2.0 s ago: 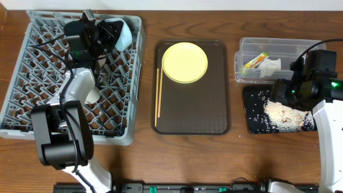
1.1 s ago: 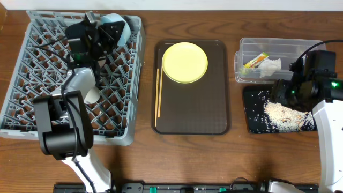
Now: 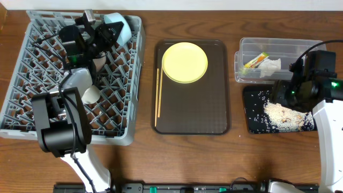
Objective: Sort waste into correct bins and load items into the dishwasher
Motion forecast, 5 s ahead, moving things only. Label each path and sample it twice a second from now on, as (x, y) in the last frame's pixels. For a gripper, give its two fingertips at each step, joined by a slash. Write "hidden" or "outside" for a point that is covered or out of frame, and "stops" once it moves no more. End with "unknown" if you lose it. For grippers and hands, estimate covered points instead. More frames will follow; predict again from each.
light blue bowl: (117, 29) (107, 34) (109, 40) stops
wooden chopstick: (160, 92) (160, 92) (160, 92) (160, 92) (160, 92) (162, 91) (165, 91) (155, 86) (121, 69) hidden hidden
robot's left gripper: (121, 23)/(121, 23) (113, 36)/(113, 35) (109, 54)/(114, 46) (123, 67)/(143, 61) (157, 91)/(177, 91) (160, 95)/(178, 94) (167, 98)/(171, 98) (164, 99)/(165, 99) (123, 81)/(124, 81) (116, 86)/(131, 86) (154, 90)/(168, 93)

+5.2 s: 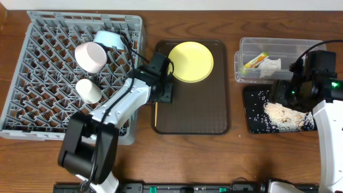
wooden chopstick: (156, 98) (159, 98) (151, 87) (131, 74) (128, 80) (128, 85) (128, 85) (128, 85) (128, 85) (126, 95) (126, 96)
yellow plate: (190, 62) (190, 62) (190, 62) (190, 62) (190, 62) (190, 62) (186, 64) (171, 72) (166, 72) (141, 62) (131, 68)
robot's left gripper: (158, 94)/(171, 95) (159, 97)/(168, 97) (161, 91)/(161, 91) (130, 74)/(131, 74) (130, 71)/(142, 73) (184, 63)/(198, 73) (186, 77)/(198, 88) (181, 95)/(184, 97) (185, 77)/(185, 78) (140, 53)/(140, 53) (125, 58)/(133, 53)

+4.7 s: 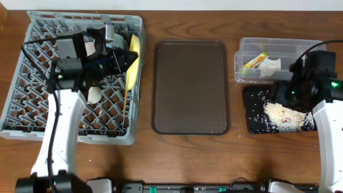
yellow plate: (132, 62) (131, 71) stops
robot's left gripper: (136, 54)/(137, 54) (112, 60)/(126, 53) (122, 91)/(148, 92) (99, 120)/(128, 119) (89, 132)/(119, 132) (89, 132)/(119, 132) (89, 132)/(119, 132) (89, 132)/(119, 132) (89, 132)/(119, 132) (88, 118)/(115, 113) (94, 109)/(120, 108)
robot's right gripper: (269, 95)/(287, 101) (267, 87)/(288, 94) (246, 85)/(272, 84) (258, 94)/(289, 92) (263, 110)/(297, 109) (265, 106)/(300, 103) (255, 104)/(288, 100) (249, 111)/(279, 108) stops

